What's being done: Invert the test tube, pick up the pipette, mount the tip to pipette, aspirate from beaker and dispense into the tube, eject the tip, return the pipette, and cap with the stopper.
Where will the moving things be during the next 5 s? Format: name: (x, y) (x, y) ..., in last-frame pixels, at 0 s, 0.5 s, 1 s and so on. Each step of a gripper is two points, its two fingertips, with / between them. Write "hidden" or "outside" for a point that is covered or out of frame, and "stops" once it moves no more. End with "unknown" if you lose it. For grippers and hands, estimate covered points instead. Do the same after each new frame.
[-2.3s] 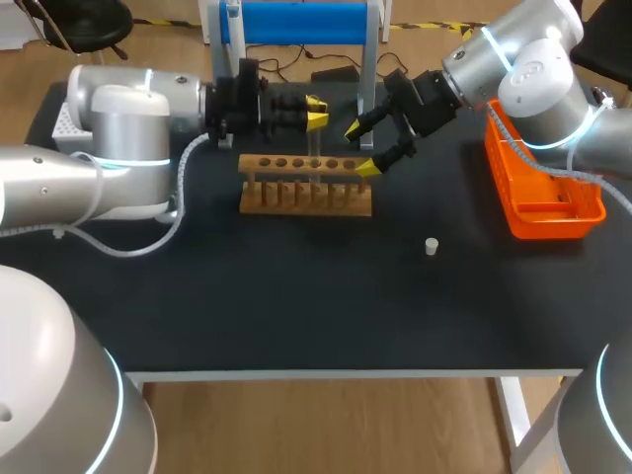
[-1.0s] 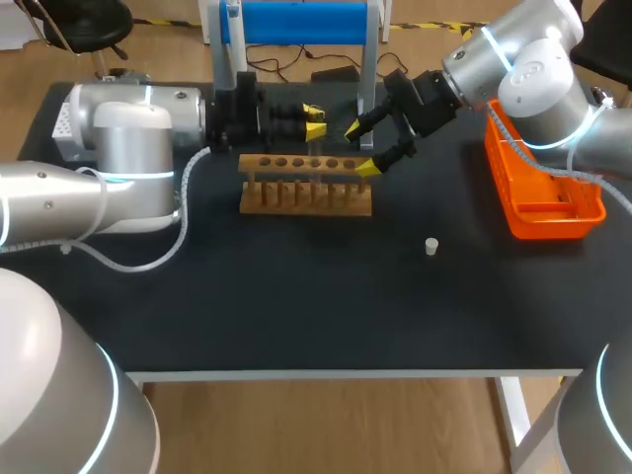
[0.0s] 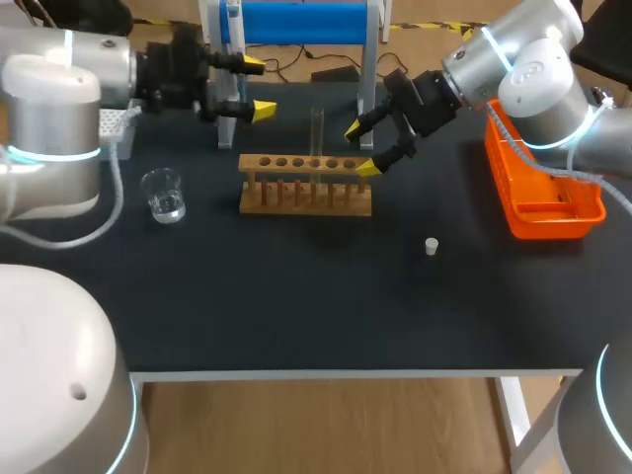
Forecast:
robot's left gripper: (264, 69)/(273, 105) (252, 73)/(264, 110) (168, 65)/(193, 96) (62, 64)/(100, 83) (47, 79)/(89, 88) (64, 92)/(106, 98) (72, 93)/(114, 99) (71, 95)/(113, 100) (68, 99)/(111, 103) (76, 104)/(117, 107) (89, 103)/(110, 105)

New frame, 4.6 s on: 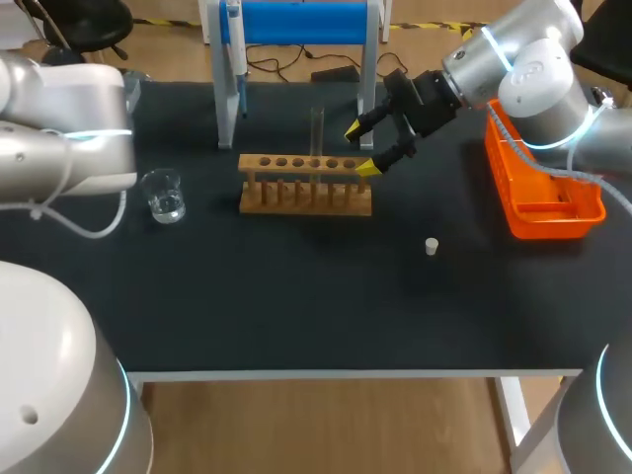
robot's left gripper: (80, 104)/(115, 107) (89, 104)/(110, 105) (87, 104)/(106, 104) (88, 106)/(106, 106) (89, 105)/(105, 105) (90, 105)/(105, 105) (92, 106)/(103, 106) (96, 107)/(101, 107) (96, 106)/(99, 106) (94, 96)/(98, 96) (91, 81)/(95, 82)

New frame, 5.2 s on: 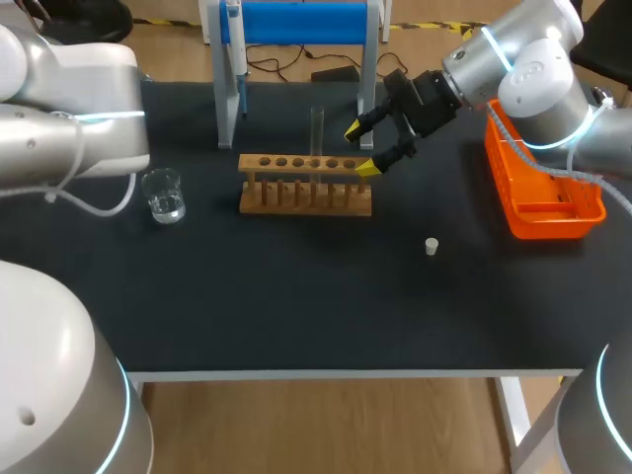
blue pipette tip: hidden hidden hidden hidden hidden hidden (196, 110) (186, 110) (224, 112) (263, 115) (289, 120)
robot's left gripper: (89, 75)/(92, 76) (102, 58)/(105, 59) (97, 58)/(100, 59) (108, 67)/(111, 68) (139, 92)/(142, 94) (187, 103)/(189, 105) (192, 94)/(194, 97) (185, 93)/(187, 96) (230, 90)/(231, 93) (276, 91)/(276, 94) (300, 99)/(301, 102)

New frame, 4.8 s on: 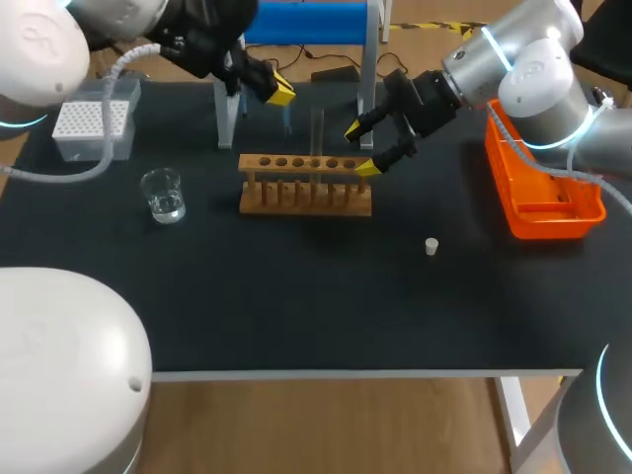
blue pipette tip: (286, 117) (292, 126) (297, 134) stops
robot's left gripper: (292, 94)/(293, 97) (303, 110)/(304, 113) stops
robot's right gripper: (355, 173)/(345, 143) (355, 173)/(345, 143) (355, 173)/(345, 143) (356, 175)/(345, 144) (375, 167)/(363, 132) (389, 163)/(376, 123) (377, 160)/(369, 118) (349, 165)/(340, 123) (324, 160)/(311, 121) (304, 154)/(291, 115) (294, 152)/(280, 113)

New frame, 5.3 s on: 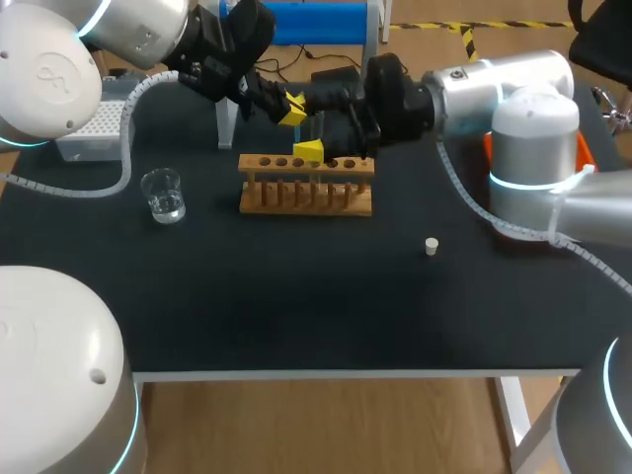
blue pipette tip: (297, 134) (297, 134) (297, 134) (316, 137) (363, 143) (438, 171) (480, 198) (488, 208) stops
robot's left gripper: (302, 114)/(303, 117) (302, 114)/(303, 117) (302, 114)/(304, 117) (300, 108)/(305, 123) (297, 96)/(309, 135) (297, 96)/(309, 136) (297, 96)/(309, 136) (297, 96)/(310, 136) (297, 96)/(310, 136) (297, 96)/(310, 136) (244, 82)/(267, 115)
robot's right gripper: (289, 149)/(277, 115) (284, 140)/(279, 125) (280, 134)/(279, 132) (286, 136)/(285, 133) (351, 145)/(350, 142) (431, 172)/(430, 169) (468, 202)/(467, 199) (475, 212)/(474, 209) stops

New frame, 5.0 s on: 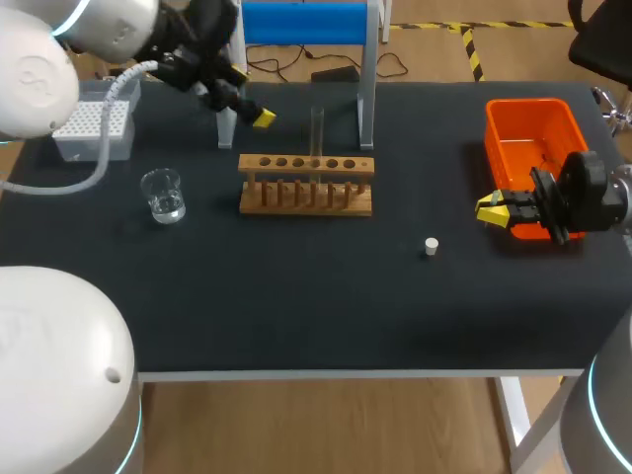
robot's left gripper: (244, 82)/(267, 115) (153, 55)/(193, 79) (138, 54)/(189, 64) (152, 58)/(205, 61) (173, 54)/(225, 55) (199, 51)/(249, 52) (209, 42)/(258, 44) (213, 35)/(261, 37) (218, 29)/(264, 32) (219, 23)/(265, 26) (219, 20)/(264, 23)

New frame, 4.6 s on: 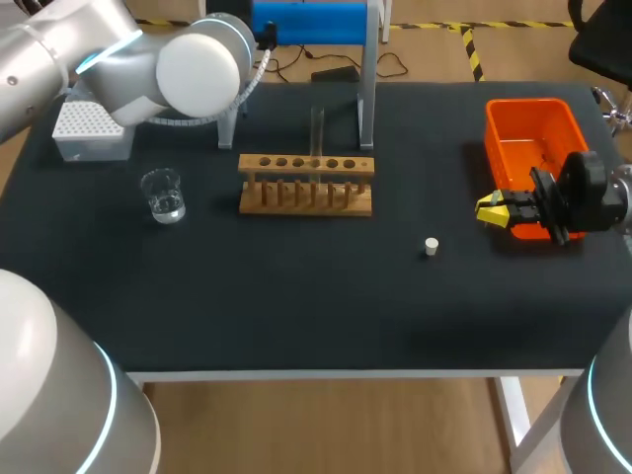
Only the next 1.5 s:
robot's left gripper: (219, 22)/(265, 25) (220, 20)/(265, 23) (225, 21)/(259, 23) (229, 23)/(251, 23)

